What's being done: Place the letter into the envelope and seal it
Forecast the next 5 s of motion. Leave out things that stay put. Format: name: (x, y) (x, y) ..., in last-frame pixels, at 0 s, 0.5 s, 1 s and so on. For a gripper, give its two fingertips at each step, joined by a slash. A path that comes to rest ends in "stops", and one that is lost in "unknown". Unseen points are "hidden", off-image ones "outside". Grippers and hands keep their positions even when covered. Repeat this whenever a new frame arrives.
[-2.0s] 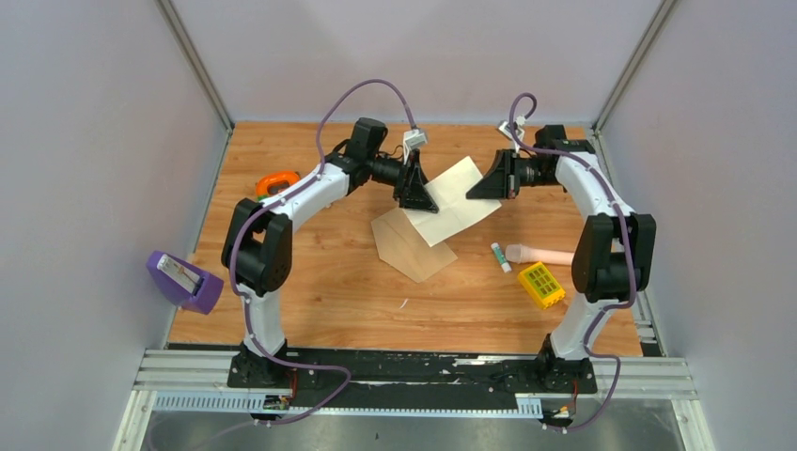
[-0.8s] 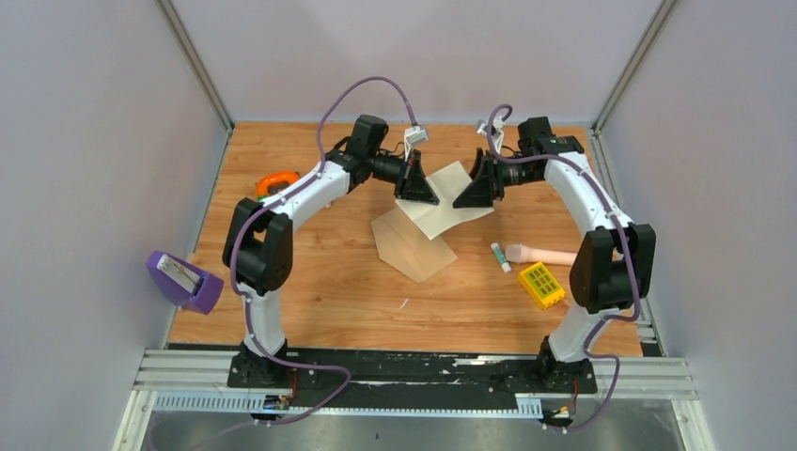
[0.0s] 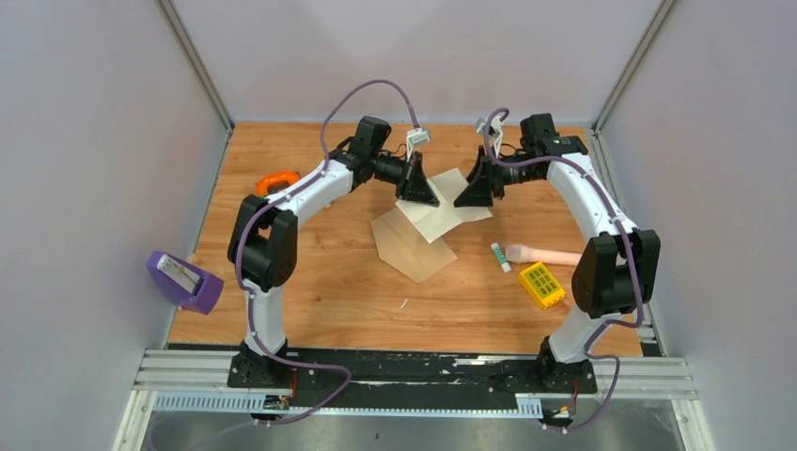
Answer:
cream paper letter: (443, 204) (445, 203) (448, 196) (445, 198) (440, 203) (433, 206) (427, 208) (420, 209) (422, 207) stops
robot's left gripper: (440, 204)/(440, 204) (441, 201)/(441, 204) (439, 195)/(439, 196) (440, 193)/(440, 194) (438, 198)/(438, 198) (436, 199)/(436, 199) (436, 196)/(436, 196) (435, 192)/(435, 192) (429, 197)/(429, 197) stops
robot's right gripper: (454, 203)/(455, 195) (455, 198)/(455, 197) (461, 187)/(461, 187) (456, 189)/(456, 189) (455, 193)/(456, 186) (454, 202)/(451, 192) (440, 213)/(437, 208) (436, 213)/(433, 209) (451, 197)/(448, 191) (447, 202)/(445, 195) (459, 195)/(456, 185)

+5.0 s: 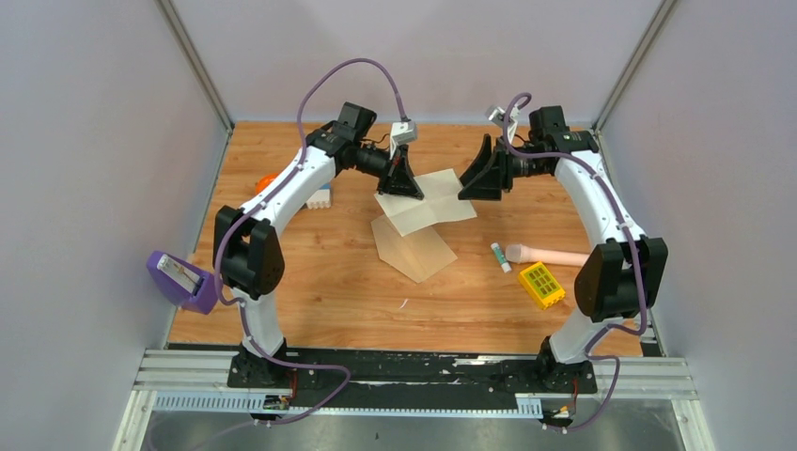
robot's right gripper: (459, 195)/(455, 185) (451, 194)/(451, 194) (452, 192)/(452, 191) (452, 198)/(452, 190) (445, 211)/(440, 202) (435, 218)/(430, 212) (432, 214)/(432, 205) (423, 210)/(426, 200) (428, 209)/(431, 198) (430, 203)/(434, 191) (431, 210)/(432, 196)

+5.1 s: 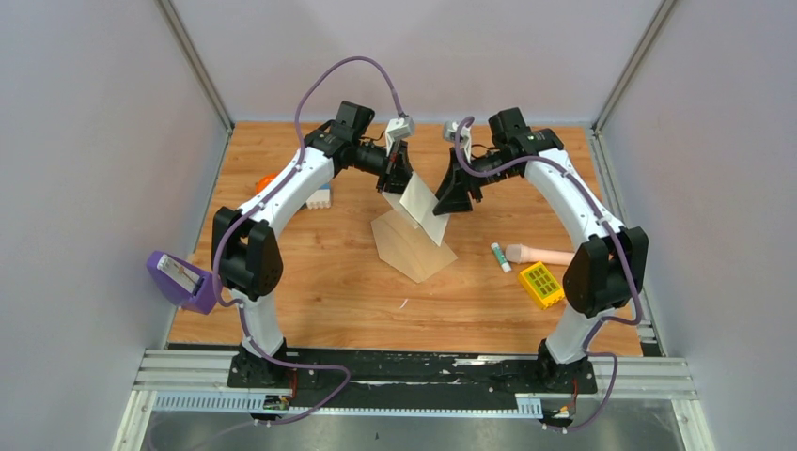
robot's left gripper: (426, 195)/(426, 195) (426, 195)/(426, 195) (426, 192)/(424, 199) (401, 162)/(401, 186) (403, 151)/(402, 175) (429, 180)/(425, 200) (421, 196)/(421, 198) stops
robot's right gripper: (434, 212)/(433, 201) (432, 215)/(431, 210) (431, 214)/(431, 214) (433, 217)/(433, 216) (436, 221)/(436, 221) (437, 221)/(437, 221) (440, 219)/(440, 218) (446, 214)/(448, 190) (425, 196)/(426, 184) (421, 192)/(421, 185) (427, 186)/(427, 186)

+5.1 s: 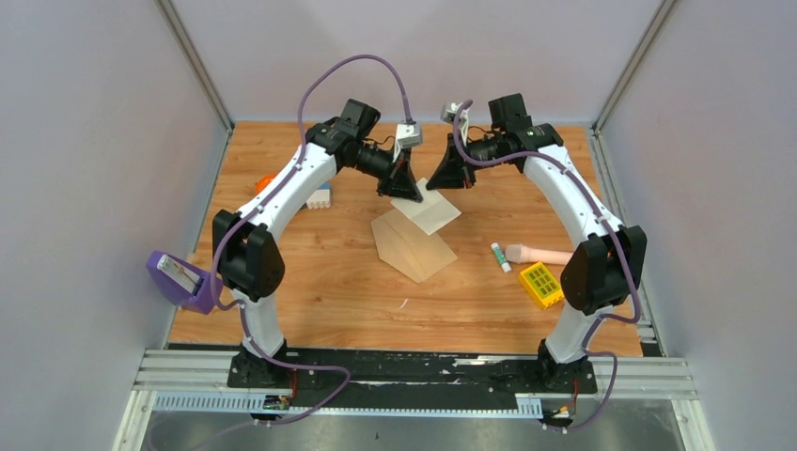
cream paper letter: (426, 207) (425, 213) (425, 216) (424, 219) (421, 214) (418, 209) (417, 208) (413, 204) (408, 201) stops
robot's left gripper: (423, 199)/(423, 199) (424, 190)/(423, 202) (423, 194)/(423, 194) (421, 192)/(421, 192) (420, 191)/(420, 191) (412, 180)/(412, 180) (411, 181)/(411, 181) (407, 177)/(407, 177) (404, 174)/(404, 174) stops
robot's right gripper: (427, 187)/(427, 186) (426, 193)/(427, 193) (424, 196)/(424, 196) (424, 196)/(424, 196) (423, 196)/(423, 195) (424, 200)/(424, 199) (425, 199)/(425, 198) (430, 207)/(430, 205) (435, 212)/(435, 211) (444, 215)/(444, 213) (457, 217)/(458, 217)

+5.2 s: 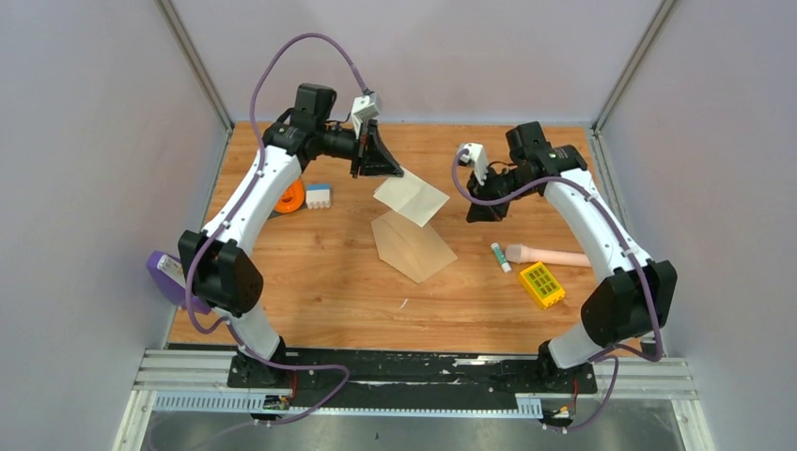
cream paper letter: (411, 197) (413, 202) (423, 222) (424, 227) (423, 229) (425, 230) (426, 230) (428, 233) stops
robot's left gripper: (402, 172)/(402, 172) (403, 177)/(403, 177) (417, 197)/(417, 197) (421, 203)/(421, 203) (421, 204)/(421, 204) (421, 204)/(421, 204) (421, 205)/(421, 205) (426, 210)/(426, 210) (429, 213)/(429, 213) (432, 209)/(428, 220) (427, 188)/(421, 218)
robot's right gripper: (468, 220)/(469, 218) (465, 209)/(480, 168) (451, 221)/(459, 183) (446, 239)/(448, 218) (448, 242)/(448, 232) (446, 250)/(446, 236) (446, 252)/(447, 232) (446, 247)/(447, 236) (447, 246)/(447, 245) stops

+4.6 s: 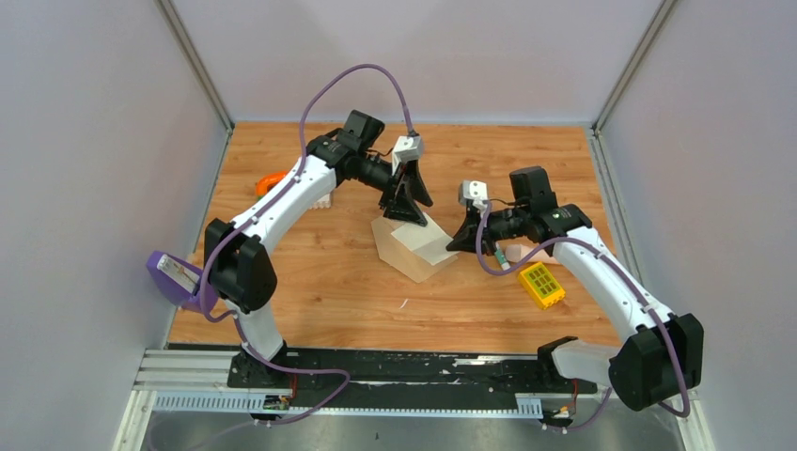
cream paper letter: (425, 238) (427, 234) (432, 222) (437, 215) (441, 212) (444, 213) (437, 223) (433, 231) stops
robot's left gripper: (433, 205)/(427, 224) (421, 181)/(416, 212) (412, 186)/(408, 212) (422, 196)/(419, 222) (435, 207)/(432, 232) (440, 201)/(436, 228) (428, 186)/(428, 214) (433, 211)/(432, 217) (433, 229)/(433, 229) (436, 234)/(436, 234) (431, 227)/(431, 227)
robot's right gripper: (446, 248)/(446, 247) (447, 247)/(447, 246) (455, 232)/(456, 231) (456, 227)/(456, 226) (456, 228)/(457, 227) (457, 224)/(457, 224) (455, 233)/(455, 232) (453, 242)/(453, 241) (455, 239)/(455, 238) (448, 235)/(448, 227) (453, 248)/(452, 220)

